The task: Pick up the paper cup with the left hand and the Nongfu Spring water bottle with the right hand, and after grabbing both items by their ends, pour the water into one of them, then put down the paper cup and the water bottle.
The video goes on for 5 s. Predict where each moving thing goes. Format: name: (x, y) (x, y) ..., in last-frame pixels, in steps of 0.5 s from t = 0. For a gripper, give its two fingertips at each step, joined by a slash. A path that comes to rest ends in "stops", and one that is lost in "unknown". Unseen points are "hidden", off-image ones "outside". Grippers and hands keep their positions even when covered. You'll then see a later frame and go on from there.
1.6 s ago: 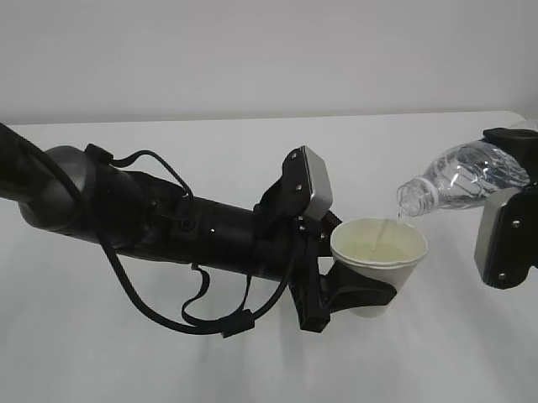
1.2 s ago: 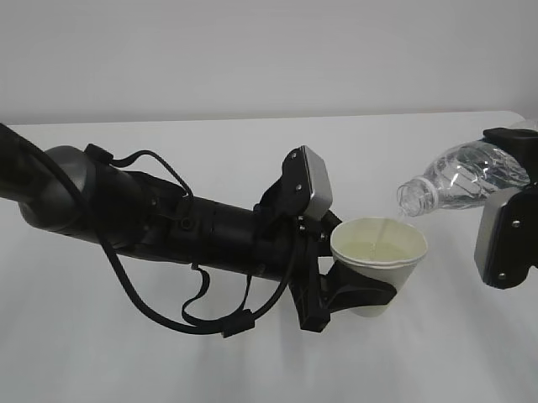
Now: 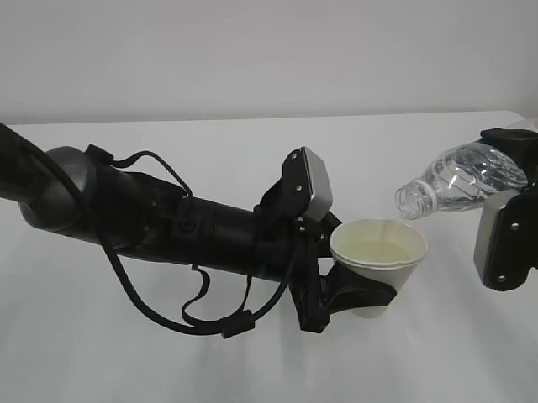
white paper cup: (377, 265) (376, 266) (376, 266) (375, 260) (375, 250) (373, 242) (372, 237) (372, 236) (372, 234) stops
clear water bottle with green label: (483, 171) (483, 171) (483, 171) (483, 166) (486, 155) (500, 128) (518, 100) (521, 108) (515, 118) (498, 158) (491, 165)
robot's left gripper: (378, 259)/(391, 293) (377, 260)/(389, 293) (376, 260)/(389, 293) (376, 253)/(390, 286) (375, 244)/(391, 275) (374, 237)/(392, 266) (373, 232)/(392, 259) (373, 232)/(391, 259) stops
robot's right gripper: (485, 167)/(491, 135) (485, 168)/(491, 135) (485, 168)/(490, 135) (482, 168)/(493, 135) (482, 167)/(501, 135) (480, 150)/(510, 123) (486, 126)/(522, 108) (493, 115)/(529, 106) (496, 110)/(528, 108) (466, 172)/(496, 170) (459, 183)/(489, 178)

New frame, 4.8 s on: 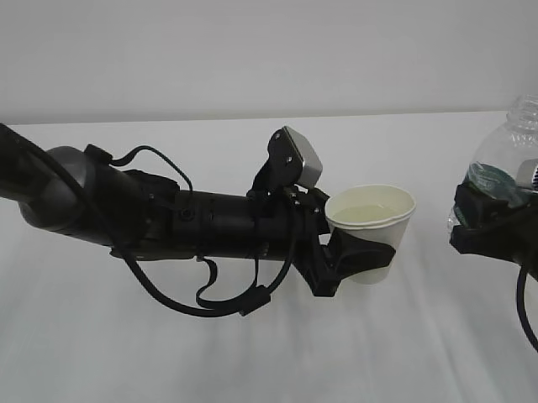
white paper cup: (370, 231) (369, 231) (369, 231) (369, 231) (369, 231) (369, 231) (370, 230) (371, 230) (371, 230) (371, 230) (368, 219)
clear water bottle with green label: (499, 170) (474, 157) (451, 158) (439, 163) (434, 165) (431, 165) (429, 166) (428, 170) (427, 174) stops
robot's left gripper: (371, 228)/(390, 255) (371, 228)/(390, 255) (371, 228)/(390, 255) (371, 228)/(390, 255) (371, 228)/(390, 255) (371, 228)/(390, 255) (373, 227)/(392, 254) (373, 227)/(392, 254) (373, 228)/(392, 254) (373, 228)/(392, 254) (370, 218)/(390, 241)
robot's right gripper: (462, 195)/(491, 192) (446, 175)/(474, 170) (424, 178)/(450, 173) (413, 184)/(438, 180) (409, 181)/(433, 177) (408, 181)/(432, 178) (404, 181)/(430, 178) (400, 189)/(432, 184) (395, 190)/(435, 185) (405, 197)/(446, 192) (434, 217)/(480, 212)

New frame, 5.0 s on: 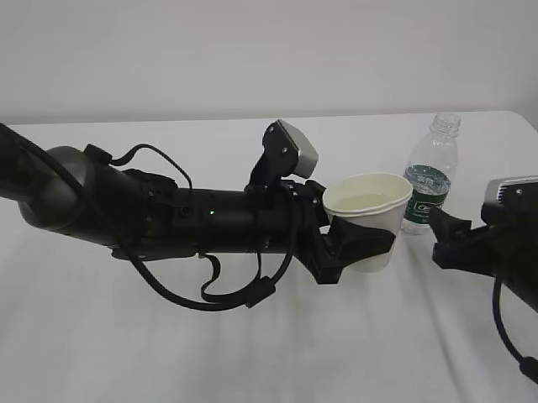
white paper cup: (368, 219) (366, 214) (328, 161) (285, 118) (250, 113) (214, 109) (174, 114) (145, 114) (143, 113) (151, 129) (140, 148)
robot's left gripper: (370, 218)/(390, 241) (369, 213)/(389, 236) (331, 156)/(351, 174) (285, 112)/(306, 130) (262, 94)/(284, 111) (216, 111)/(238, 123) (179, 117)/(200, 126) (149, 114)/(170, 121) (148, 112)/(169, 118) (156, 129)/(176, 136) (147, 142)/(167, 150)
robot's right gripper: (434, 217)/(480, 212) (449, 214)/(499, 206) (446, 210)/(496, 200) (446, 219)/(496, 208) (443, 220)/(493, 209) stops

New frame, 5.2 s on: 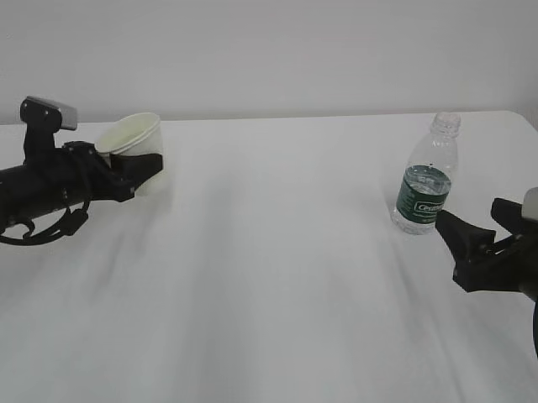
white paper cup: (136, 154) (98, 184) (61, 184) (35, 186) (28, 207) (36, 209) (46, 201) (53, 199) (58, 201) (61, 202) (62, 204)
robot's left gripper: (138, 153)/(158, 160) (99, 182)/(122, 186) (63, 177)/(90, 181) (29, 187)/(58, 187) (22, 211)/(52, 211) (35, 213)/(64, 214) (43, 203)/(71, 203) (51, 202)/(78, 203) (57, 209)/(84, 209) (60, 207)/(88, 207) (55, 210)/(98, 211)

